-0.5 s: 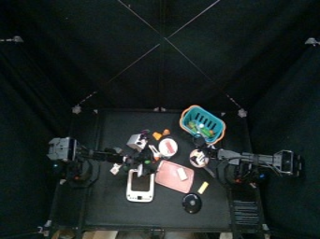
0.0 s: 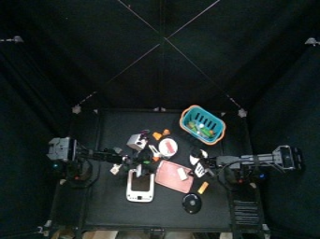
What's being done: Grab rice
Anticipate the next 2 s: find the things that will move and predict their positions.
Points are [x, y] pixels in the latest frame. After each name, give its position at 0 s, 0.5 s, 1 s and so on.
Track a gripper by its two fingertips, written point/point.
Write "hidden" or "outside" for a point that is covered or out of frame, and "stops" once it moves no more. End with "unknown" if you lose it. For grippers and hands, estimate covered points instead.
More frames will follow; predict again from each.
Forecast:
robot's left gripper: [157, 164]/[156, 174] [154, 166]/[153, 177] [154, 163]/[152, 175] [150, 161]/[149, 172] [150, 161]/[149, 172]
robot's right gripper: [188, 173]/[193, 166] [194, 180]/[202, 174] [188, 179]/[196, 173] [179, 182]/[188, 175] [178, 182]/[187, 176]

